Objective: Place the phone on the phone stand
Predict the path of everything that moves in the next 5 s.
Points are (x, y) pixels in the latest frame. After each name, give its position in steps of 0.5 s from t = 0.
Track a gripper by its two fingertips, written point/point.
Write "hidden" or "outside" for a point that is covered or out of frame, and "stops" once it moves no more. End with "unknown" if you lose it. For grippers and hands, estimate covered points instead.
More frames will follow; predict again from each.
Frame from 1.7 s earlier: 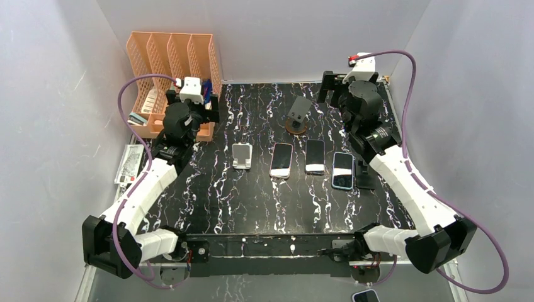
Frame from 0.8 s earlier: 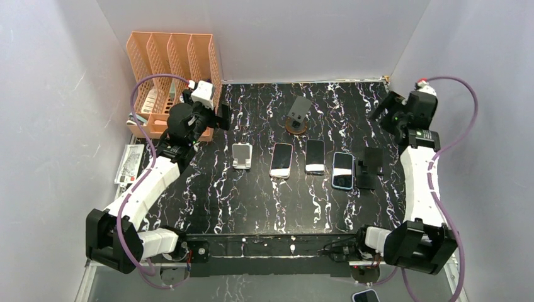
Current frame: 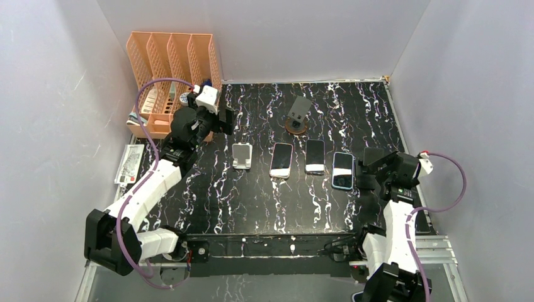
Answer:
black folding phone stand: (369, 169) (363, 166) (358, 163) (354, 154) (356, 130) (347, 121) (333, 124) (335, 126) (335, 131) stops
right gripper: (365, 168)/(378, 181) (363, 166)/(371, 179) (361, 165)/(365, 177) (360, 157)/(362, 168) (362, 134)/(365, 145) (354, 125)/(357, 136) (340, 128)/(342, 138) (340, 131)/(341, 140) (338, 141)/(338, 150) (339, 133)/(341, 147) (341, 124)/(344, 144)

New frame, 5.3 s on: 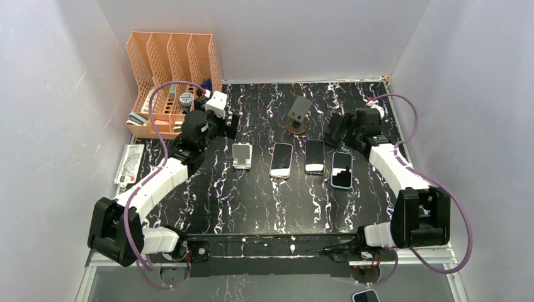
phone in light blue case: (342, 170) (342, 170) (341, 170) (341, 170) (342, 171) (344, 171) (345, 165) (347, 158) (347, 155) stops
left gripper: (199, 99)/(237, 117) (199, 99)/(236, 117) (199, 99)/(236, 117) (199, 99)/(236, 117) (199, 99)/(236, 117) (217, 109)/(250, 125) (258, 130)/(281, 146) (300, 151)/(313, 166) (321, 157)/(330, 175) (332, 156)/(340, 176) (335, 159)/(342, 173)
right gripper: (341, 119)/(346, 142) (332, 139)/(351, 145) (331, 150)/(352, 153) (331, 153)/(352, 155) (332, 154)/(353, 156) (335, 155)/(354, 158) (338, 150)/(356, 154) (341, 144)/(358, 150) stops

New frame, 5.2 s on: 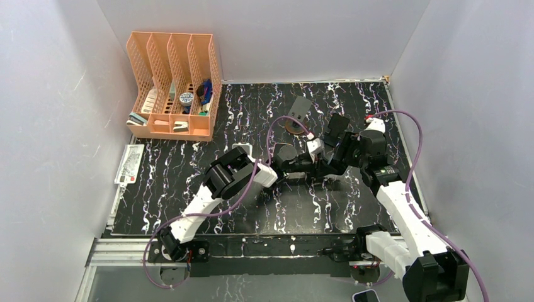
phone in light blue case: (342, 155) (338, 150) (335, 145) (331, 139) (332, 136) (333, 134) (335, 133) stops
left gripper: (335, 161)/(342, 173) (331, 157)/(337, 167) (328, 153)/(333, 161) (325, 149)/(328, 155) (324, 147)/(328, 153) (325, 145)/(329, 151) (326, 145)/(330, 151) (328, 146)/(332, 152) (329, 149)/(333, 154) (329, 149)/(333, 155) (327, 140)/(329, 150)
right gripper: (337, 145)/(354, 152) (338, 139)/(353, 148) (339, 132)/(352, 144) (340, 125)/(350, 139) (341, 122)/(354, 138) (335, 126)/(351, 140) (333, 124)/(350, 139) (334, 122)/(350, 136) (336, 121)/(351, 135) (338, 122)/(352, 133) (339, 117)/(353, 128)

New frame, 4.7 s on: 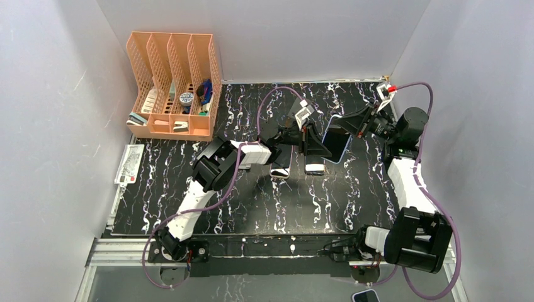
phone in light blue case: (337, 138) (340, 131) (343, 123) stops
left gripper: (329, 149)/(333, 155) (325, 132)/(326, 146) (310, 115)/(310, 127) (306, 112)/(305, 124) stops
right gripper: (339, 122)/(353, 133) (340, 114)/(354, 124) (344, 105)/(357, 115) (345, 103)/(358, 113) (348, 99)/(360, 109) (346, 101)/(358, 110) stops

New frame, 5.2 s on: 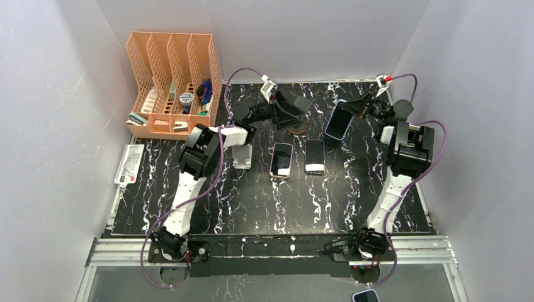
left gripper: (305, 112)/(303, 123) (305, 112)/(303, 123) (305, 112)/(303, 123) (305, 112)/(303, 123) (305, 112)/(303, 123) (305, 110)/(302, 122) (302, 101)/(300, 116) (264, 65)/(274, 73) (264, 72)/(274, 76) stops
right gripper: (344, 104)/(356, 113) (344, 104)/(356, 113) (344, 104)/(356, 113) (344, 104)/(356, 115) (342, 106)/(355, 117) (348, 104)/(361, 117) (361, 100)/(372, 116) (309, 132)/(334, 136) (298, 162)/(326, 164) (304, 163)/(328, 164) (303, 163)/(326, 163)

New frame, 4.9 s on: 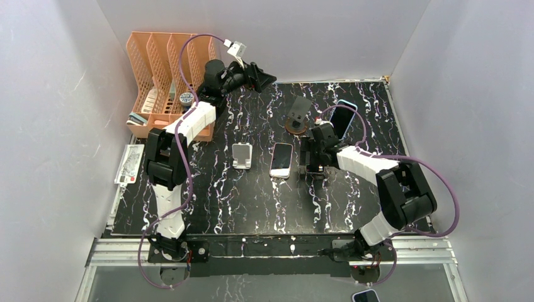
dark phone with thin grey edge: (315, 157) (316, 157) (317, 157) (317, 158) (317, 159) (316, 159) (317, 149) (317, 140) stops
left gripper: (267, 74)/(277, 78) (268, 76)/(278, 80) (268, 78)/(279, 82) (269, 79)/(279, 83) (269, 79)/(279, 83) (271, 82)/(281, 86) (289, 100)/(295, 106) (306, 117)/(309, 125) (312, 122)/(315, 129) (317, 126)/(321, 131) (318, 126)/(321, 132)
right gripper: (303, 163)/(326, 164) (304, 162)/(327, 163) (306, 162)/(327, 163) (306, 163)/(327, 164) (306, 164)/(327, 165) (306, 164)/(327, 165) (307, 159)/(328, 160) (309, 153)/(328, 154) stops

